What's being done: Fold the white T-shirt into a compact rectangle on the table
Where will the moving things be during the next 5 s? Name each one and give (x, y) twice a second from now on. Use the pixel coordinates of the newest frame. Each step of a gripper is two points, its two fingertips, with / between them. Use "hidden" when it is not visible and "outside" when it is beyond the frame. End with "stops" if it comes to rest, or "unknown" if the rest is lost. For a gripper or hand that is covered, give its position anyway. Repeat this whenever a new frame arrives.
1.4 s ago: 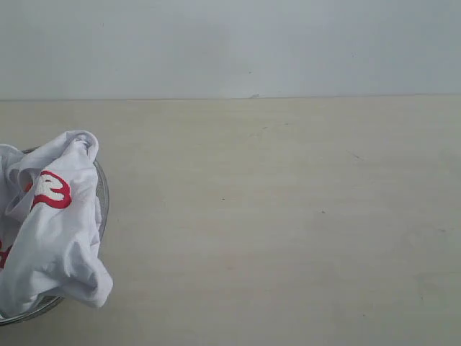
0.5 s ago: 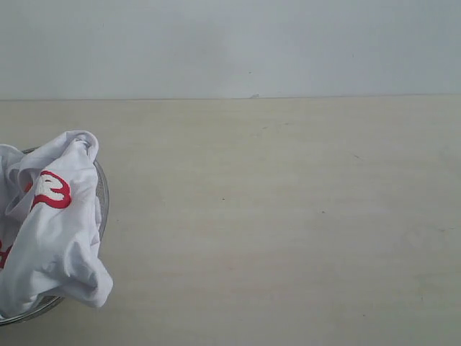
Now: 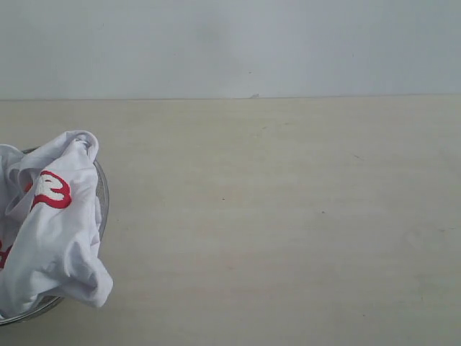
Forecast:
white T-shirt with red lettering: (48, 225) (48, 225) (48, 225) (48, 225) (48, 225) (48, 220) (50, 211) (50, 200) (49, 188) (51, 181) (52, 179)
wire mesh basket: (26, 236) (26, 236) (26, 236) (26, 236) (26, 236) (28, 232) (32, 224) (35, 220) (37, 218) (39, 217) (40, 217)
robot's right gripper: outside outside outside outside outside outside outside outside outside outside (318, 113)/(318, 113)

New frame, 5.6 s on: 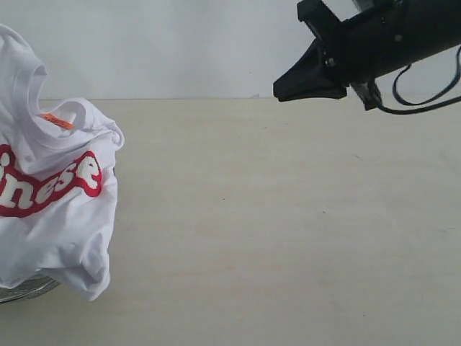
white T-shirt with red lettering: (52, 179) (55, 173) (55, 174) (55, 174) (54, 174) (53, 169) (53, 155) (66, 123) (76, 133) (71, 133) (73, 130)
robot's right gripper: (270, 93)/(270, 93) (192, 107)/(202, 120) (141, 130)/(160, 151) (107, 156)/(130, 174) (95, 167)/(119, 184) (101, 178)/(102, 179) (89, 133)/(89, 133) (119, 69)/(120, 69) (160, 104)/(193, 111) (207, 100)/(229, 101) (192, 88)/(209, 76)

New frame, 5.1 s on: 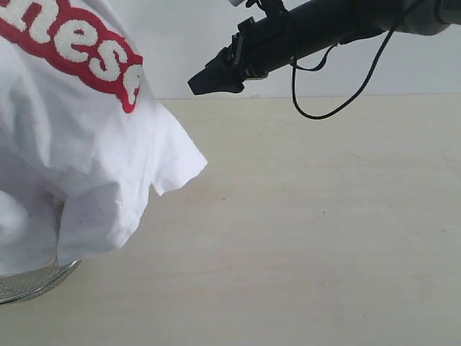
white T-shirt with red lettering: (73, 130) (81, 133) (86, 139) (87, 140) (85, 141) (83, 142) (82, 142) (83, 134) (92, 100) (106, 66) (129, 59)
robot's right gripper: (188, 86)/(204, 72) (175, 68)/(189, 56) (195, 72)/(206, 61) (198, 111)/(207, 97) (198, 117)/(212, 105) (191, 134)/(205, 117) (173, 151)/(185, 130) (161, 144)/(161, 144) (195, 36)/(195, 36) outside outside

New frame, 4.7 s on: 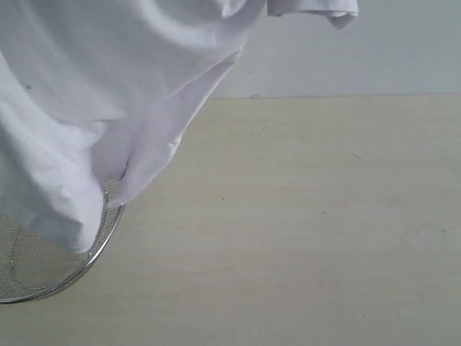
white T-shirt with red lettering: (112, 54) (140, 63) (167, 63) (207, 58) (237, 68) (221, 114) (233, 129) (267, 92) (263, 114) (246, 150) (231, 171)
robot's right gripper: outside outside outside outside outside outside outside outside outside outside (361, 30)/(361, 30)

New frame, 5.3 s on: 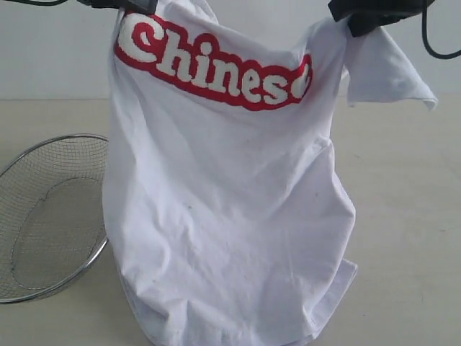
white T-shirt with red lettering: (230, 173) (229, 216) stops
wire mesh basket: (49, 218) (49, 218) (49, 218) (49, 218) (49, 218) (49, 218) (49, 218) (40, 196) (26, 176) (14, 177) (13, 177)
robot's left gripper: (152, 8)/(156, 8) (112, 0)/(162, 6) outside outside (27, 109)/(30, 109) outside/(10, 145) outside/(26, 174) outside/(4, 162) outside outside (2, 48)/(5, 45)
robot's right gripper: (351, 28)/(352, 28) (364, 73)/(399, 66) (336, 114)/(342, 114) (319, 165)/(319, 165) (295, 152)/(296, 152) (285, 156)/(285, 156) (285, 156)/(285, 156) (285, 156)/(285, 156) (285, 156)/(285, 156) (285, 156)/(285, 156) (290, 127)/(291, 127)

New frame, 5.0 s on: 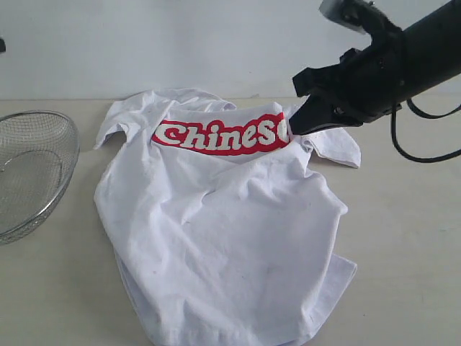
white T-shirt with red lettering: (226, 216) (226, 216) (226, 216) (227, 217) (230, 219) (234, 222) stops
robot's left gripper: (2, 48)/(5, 45) (50, 18)/(51, 16) (73, 19)/(75, 16) (63, 29)/(65, 26) (62, 28)/(64, 25) (64, 36)/(66, 34) (62, 76)/(64, 74) (72, 257)/(75, 257) (123, 286)/(125, 285) (122, 290)/(125, 289) (139, 251)/(141, 251)
robot's right gripper: (290, 127)/(291, 127) (327, 245)/(328, 245) (338, 279)/(338, 279) (329, 270)/(330, 270) (353, 282)/(354, 282) (407, 301)/(407, 301) (288, 234)/(289, 234) (265, 207)/(265, 207) (265, 210)/(265, 210) stops

